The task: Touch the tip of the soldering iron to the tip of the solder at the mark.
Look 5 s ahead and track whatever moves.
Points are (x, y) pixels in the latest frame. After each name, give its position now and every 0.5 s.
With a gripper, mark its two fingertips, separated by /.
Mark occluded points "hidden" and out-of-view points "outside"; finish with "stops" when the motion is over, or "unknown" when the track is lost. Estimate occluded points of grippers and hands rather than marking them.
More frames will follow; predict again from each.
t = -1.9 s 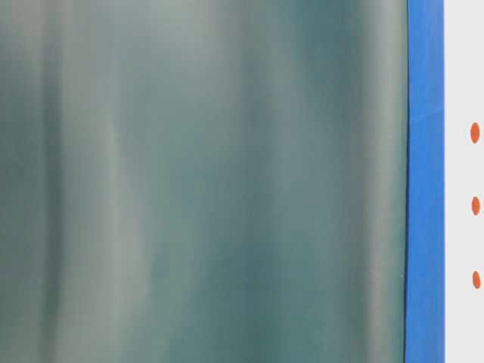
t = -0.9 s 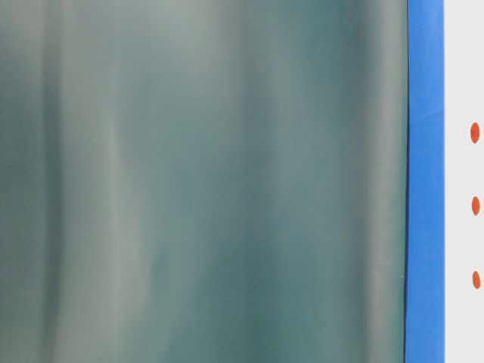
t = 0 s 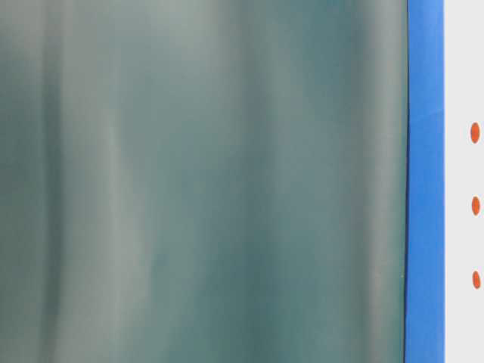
red-handled soldering iron: hidden hidden hidden hidden hidden (446, 34) (397, 65) (398, 66) (399, 67) (399, 68) (402, 75)
yellow solder wire: hidden hidden hidden hidden hidden (473, 325) (432, 307) (448, 309) (463, 312) (474, 314) (475, 315)
left gripper: outside outside outside outside outside outside (422, 351)/(418, 343) (438, 352)/(433, 344) (453, 354)/(448, 345) (464, 355)/(460, 347) (467, 356)/(463, 348)
right gripper: outside outside outside outside outside outside (412, 11)/(403, 19) (412, 14)/(404, 21) (413, 17)/(405, 24) (414, 19)/(406, 26) (416, 31)/(408, 38)

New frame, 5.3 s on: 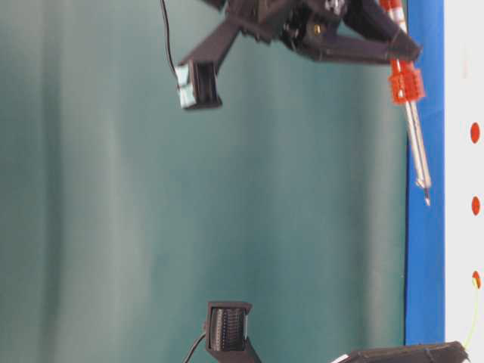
red-handled soldering iron: (407, 86) (422, 131) (433, 148) (436, 150) (436, 150) (436, 150) (436, 150) (436, 150) (436, 150) (424, 142) (406, 110)
yellow solder wire: (475, 315) (475, 315) (475, 315) (475, 315) (475, 315) (475, 315) (475, 315) (470, 317) (445, 327) (434, 335) (434, 336)
left gripper: (467, 356)/(463, 348) (467, 356)/(463, 348) (467, 356)/(463, 348) (467, 356)/(463, 348) (467, 357)/(463, 348) (467, 357)/(463, 349) (467, 357)/(463, 349) (462, 358)/(457, 350) (435, 361)/(430, 356) outside outside
right gripper: (420, 51)/(412, 57) (438, 111)/(430, 118) (447, 126)/(440, 133) (451, 127)/(443, 135) (451, 127)/(443, 135) (451, 127)/(443, 135) (451, 127)/(443, 135) (451, 127)/(443, 135) (451, 127)/(443, 135) (439, 120)/(431, 127) (419, 78)/(411, 85)

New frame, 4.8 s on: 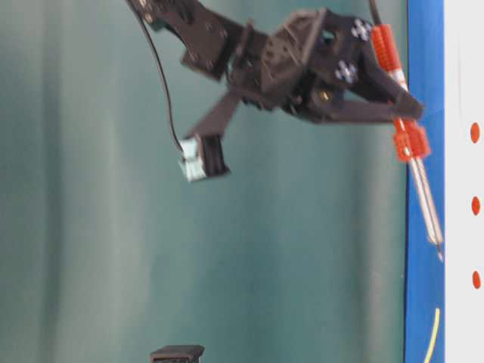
red-handled soldering iron: (409, 132) (402, 81) (400, 80) (403, 81) (407, 81) (426, 84) (438, 86) (441, 87) stops
yellow solder wire: (434, 336) (435, 336) (419, 299) (431, 289) (452, 286) (458, 286) stops
left gripper: outside outside (417, 300)/(412, 292) (437, 291)/(432, 283) (462, 280)/(457, 271) (469, 277)/(463, 269) stops
right gripper: (423, 110)/(415, 116) (413, 36)/(405, 44) (410, 37)/(403, 44) (413, 38)/(406, 46) (418, 40)/(410, 47) (437, 44)/(429, 51) (450, 47)/(442, 54) (453, 48)/(445, 56) stops

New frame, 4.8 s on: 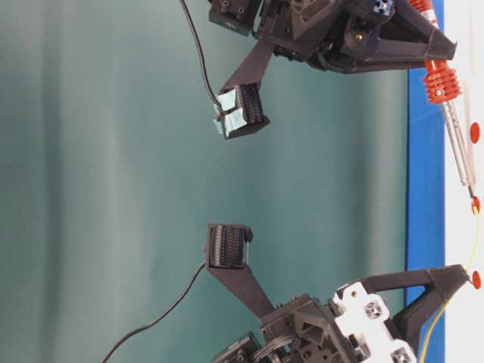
red-handled soldering iron: (442, 88) (442, 88) (442, 88) (442, 88) (420, 66) (404, 46) (409, 42) (416, 43) (426, 41) (443, 44) (451, 47)
yellow solder wire: (458, 287) (458, 287) (437, 291) (422, 300) (421, 303) (412, 295) (407, 262) (419, 241) (428, 244) stops
left gripper: (470, 278)/(464, 270) (470, 278)/(464, 270) (442, 294)/(437, 286) (422, 317)/(417, 309) (420, 325)/(414, 316) (414, 307)/(409, 299) (425, 238)/(420, 230) (451, 191)/(446, 184) (464, 194)/(458, 186) stops

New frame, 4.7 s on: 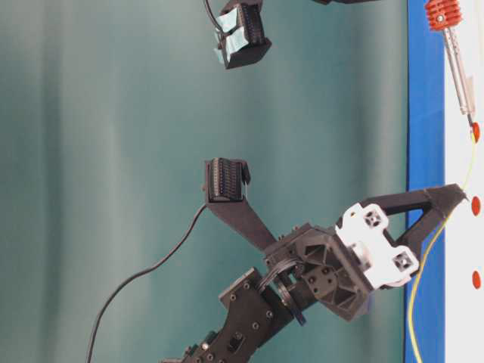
red-handled soldering iron: (451, 47) (451, 47) (451, 47) (451, 47) (451, 47) (451, 47) (440, 48) (414, 49) (370, 48) (366, 61) hidden
yellow solder wire: (430, 246) (430, 246) (430, 246) (430, 246) (430, 246) (428, 248) (411, 264) (392, 281) (395, 287) hidden hidden
left gripper: (466, 197)/(460, 188) (466, 197)/(460, 188) (466, 197)/(460, 188) (466, 197)/(460, 188) (466, 197)/(460, 188) (463, 200)/(457, 193) (434, 234)/(428, 226) (399, 277)/(393, 269) (400, 292)/(394, 284) outside outside

